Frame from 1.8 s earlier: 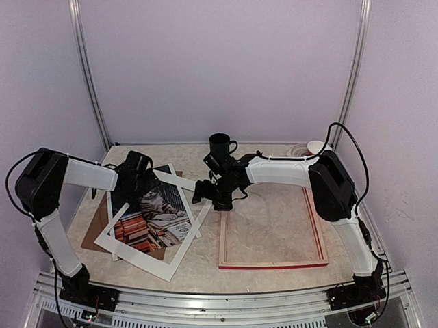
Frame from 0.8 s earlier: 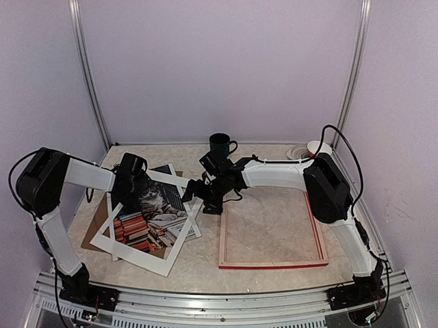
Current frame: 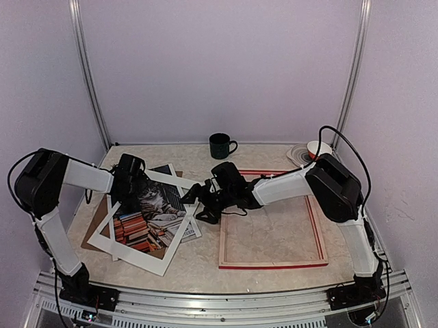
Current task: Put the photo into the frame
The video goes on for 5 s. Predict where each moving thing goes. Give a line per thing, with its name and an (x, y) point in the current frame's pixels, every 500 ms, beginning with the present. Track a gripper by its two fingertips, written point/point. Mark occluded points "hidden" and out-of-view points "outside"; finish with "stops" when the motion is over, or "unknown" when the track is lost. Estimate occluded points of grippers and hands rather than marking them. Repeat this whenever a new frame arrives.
white mat border: (150, 215) (150, 215) (150, 215) (150, 215) (150, 215) (149, 214) (163, 216) (208, 216) (241, 219) (257, 217) (270, 215)
robot's left gripper: (128, 197)/(145, 181) (128, 197)/(145, 181) (129, 197)/(145, 181) (129, 197)/(145, 181) (129, 198)/(146, 181) (130, 199)/(146, 183) (131, 189)/(149, 172) (138, 195)/(157, 179) (143, 198)/(164, 183) (146, 200)/(167, 186) (149, 201)/(170, 187)
robot's right gripper: (180, 202)/(195, 218) (181, 199)/(195, 215) (182, 195)/(194, 212) (183, 194)/(193, 209) (190, 201)/(194, 206) (189, 199)/(189, 199) (203, 188)/(203, 188) (248, 182)/(248, 182) (281, 189)/(282, 189) (296, 187)/(297, 187) (304, 186)/(306, 186)

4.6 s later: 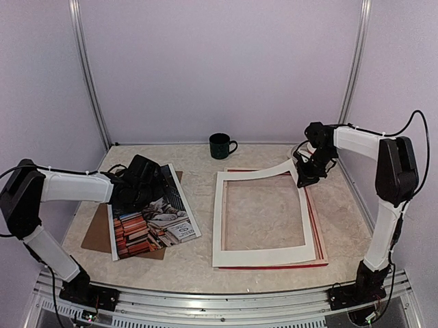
white mat border: (261, 217) (270, 215) (270, 215) (270, 215) (266, 215) (262, 215) (256, 215) stops
red wooden picture frame: (269, 217) (269, 217) (269, 217) (269, 217) (266, 217) (262, 217) (256, 217) stops
robot's left gripper: (147, 200)/(168, 186) (149, 201)/(170, 188) (150, 202)/(172, 189) (153, 200)/(175, 187) (153, 200)/(174, 187) (148, 198)/(169, 184) (140, 197)/(162, 184) (122, 208)/(144, 194) (119, 218)/(140, 203) stops
robot's right gripper: (299, 186)/(300, 186) (303, 186)/(305, 186) (300, 190)/(306, 190) (303, 189)/(313, 189) (306, 201)/(318, 200) (296, 206)/(306, 207) (290, 196)/(307, 196) (228, 162)/(246, 160) (180, 204)/(197, 201) (178, 205)/(195, 204) (182, 205)/(200, 202)

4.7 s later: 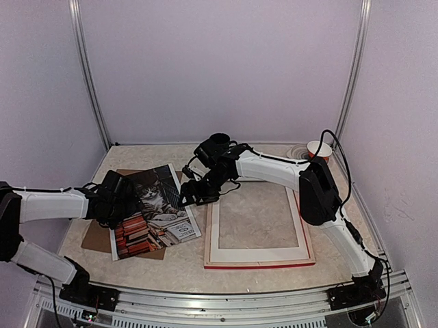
robot's left gripper: (119, 218)/(140, 203) (117, 218)/(137, 203) (115, 222)/(135, 206) (119, 220)/(138, 204) (120, 219)/(139, 203) (118, 223)/(136, 207) (119, 221)/(137, 205) (120, 220)/(138, 204) (120, 220)/(138, 204) (108, 218)/(127, 201) (103, 229)/(120, 211)
robot's right gripper: (179, 206)/(196, 204) (184, 205)/(205, 199) (174, 196)/(194, 192) (174, 205)/(194, 201) (174, 209)/(194, 205) (173, 213)/(193, 210) (171, 215)/(191, 212) (173, 214)/(191, 214) (173, 206)/(189, 210) (171, 199)/(189, 202) (173, 209)/(193, 210)

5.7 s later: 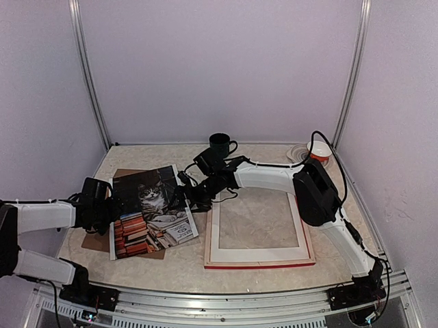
cat and books photo: (149, 210) (149, 209) (147, 208) (147, 208) (149, 207) (164, 198) (190, 187) (221, 168) (234, 166) (218, 171) (223, 195)
robot's left gripper: (109, 224)/(126, 206) (110, 224)/(126, 206) (111, 223)/(127, 205) (111, 224)/(127, 206) (110, 224)/(126, 205) (109, 221)/(125, 202) (111, 219)/(126, 201) (115, 213)/(131, 195) (120, 210)/(136, 192) (123, 209)/(139, 191) (126, 208)/(142, 189)
robot's right gripper: (168, 209)/(186, 212) (166, 210)/(182, 214) (166, 198)/(175, 201) (171, 202)/(173, 203) (176, 202)/(176, 202) (188, 181)/(189, 182) (212, 162)/(212, 162) (243, 139)/(243, 139) (246, 139)/(247, 139) (225, 151)/(226, 151) (217, 158)/(218, 158)

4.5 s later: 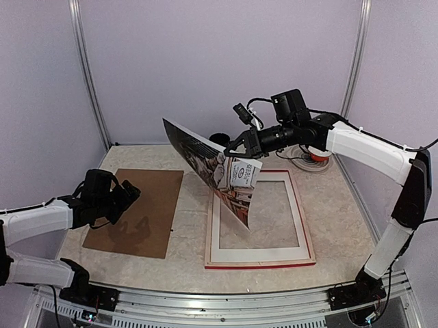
cat and books photo: (217, 171) (223, 197) (224, 194) (224, 193) (224, 193) (224, 193) (223, 193) (223, 193) (222, 193) (220, 195) (218, 198)
robot's left gripper: (123, 209)/(139, 191) (127, 207)/(142, 189) (136, 210)/(151, 192) (164, 219)/(182, 204) (184, 228)/(203, 212) (188, 229)/(206, 213) (188, 226)/(205, 210) (187, 225)/(203, 209) (182, 224)/(199, 208) (180, 223)/(197, 207) (179, 222)/(196, 206)
robot's right gripper: (224, 152)/(225, 153) (216, 159)/(217, 159) (226, 154)/(237, 156) (245, 152)/(261, 154) (248, 157)/(265, 159) (252, 144)/(266, 148) (258, 155)/(272, 160) (256, 157)/(269, 162) (254, 158)/(265, 164) (256, 161)/(264, 168) (259, 174)/(262, 178)

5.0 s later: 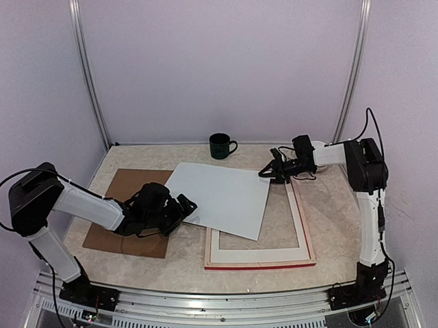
cat and books photo: (218, 198) (220, 202) (226, 207) (233, 206) (235, 210) (241, 207) (250, 204) (257, 204) (259, 206) stops
robot's left gripper: (179, 222)/(196, 206) (179, 222)/(195, 206) (177, 222)/(194, 206) (178, 221)/(194, 206) (185, 215)/(201, 200) (189, 210)/(206, 195) stops
robot's right gripper: (259, 174)/(262, 178) (266, 178)/(266, 178) (274, 186)/(274, 186) (282, 189)/(282, 189) (286, 198)/(286, 198) (290, 200)/(290, 200) (298, 202)/(298, 202) (304, 205)/(304, 205) (306, 209)/(306, 209) (308, 214)/(308, 214) (305, 217)/(305, 217)

